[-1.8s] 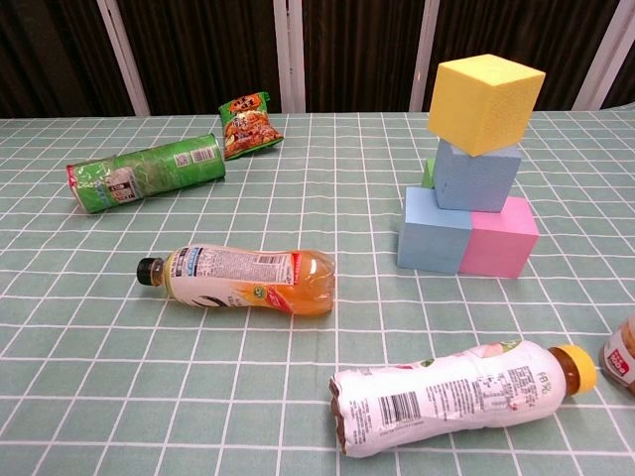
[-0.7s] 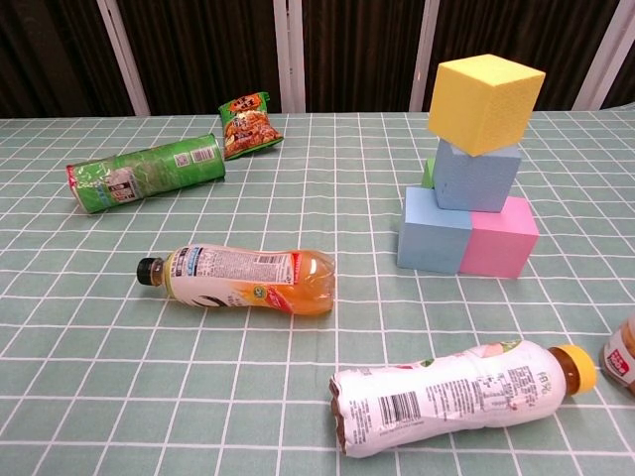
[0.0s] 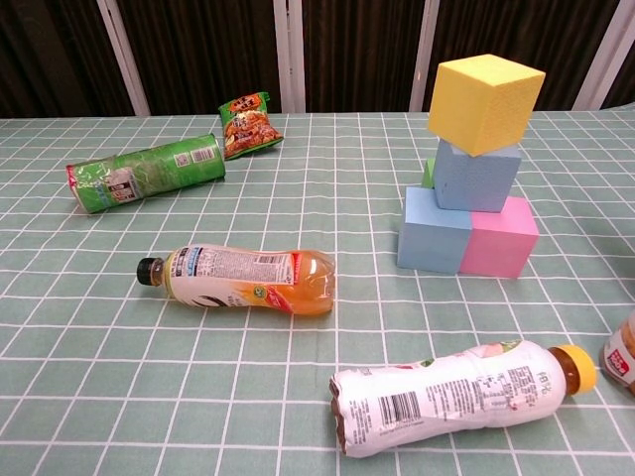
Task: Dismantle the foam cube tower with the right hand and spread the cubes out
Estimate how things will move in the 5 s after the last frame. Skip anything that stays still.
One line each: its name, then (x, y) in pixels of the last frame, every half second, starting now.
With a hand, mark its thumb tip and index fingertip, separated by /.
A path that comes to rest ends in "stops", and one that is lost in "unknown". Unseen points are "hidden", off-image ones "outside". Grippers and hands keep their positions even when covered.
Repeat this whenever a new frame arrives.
pink foam cube: (495, 236) (495, 236) (495, 236) (495, 236) (494, 232) (495, 231) (493, 234) (497, 216) (479, 164) (524, 187) (558, 220)
blue foam cube: (435, 229) (435, 229) (435, 229) (435, 229) (434, 228) (434, 228) (433, 227) (431, 226) (379, 221) (366, 220) (366, 220)
blue foam cube: (475, 172) (475, 172) (475, 172) (475, 172) (473, 170) (474, 170) (474, 170) (458, 153) (337, 183) (309, 194) (311, 196)
yellow foam cube: (484, 103) (484, 103) (484, 103) (484, 103) (482, 102) (483, 102) (484, 102) (439, 89) (293, 131) (255, 151) (252, 157)
right robot hand: outside (570, 251)/(562, 160) (539, 255)/(536, 173) (521, 258)/(518, 182) (498, 239)/(511, 183) (499, 254)/(506, 193) (492, 244)/(506, 195) (493, 225)/(502, 177) (476, 175)/(488, 123) (523, 199)/(530, 147) (557, 218)/(558, 152)

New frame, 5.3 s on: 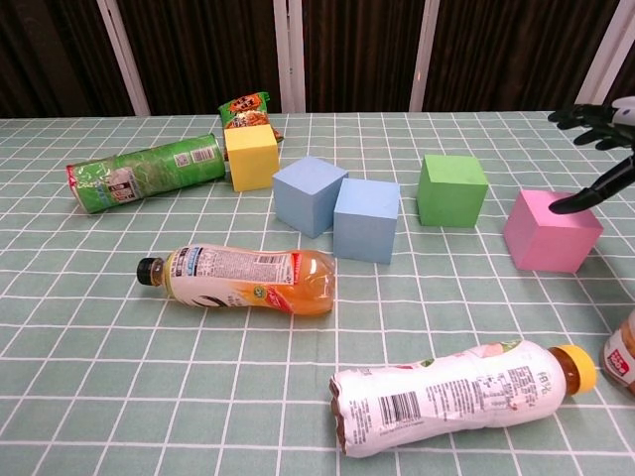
blue foam cube: (366, 220) (366, 220) (366, 220) (366, 220) (365, 223) (380, 199) (439, 153) (474, 176) (442, 222) (432, 248) (432, 248)
right robot hand: (551, 207)/(549, 117) (504, 201)/(487, 96) (406, 211)/(396, 113) (372, 217)/(365, 140) (368, 240)/(362, 168) (377, 226)/(381, 157) (434, 181)/(441, 106) (471, 205)/(471, 125) (452, 250)/(436, 158) (495, 237)/(468, 129) (548, 186)/(534, 79)

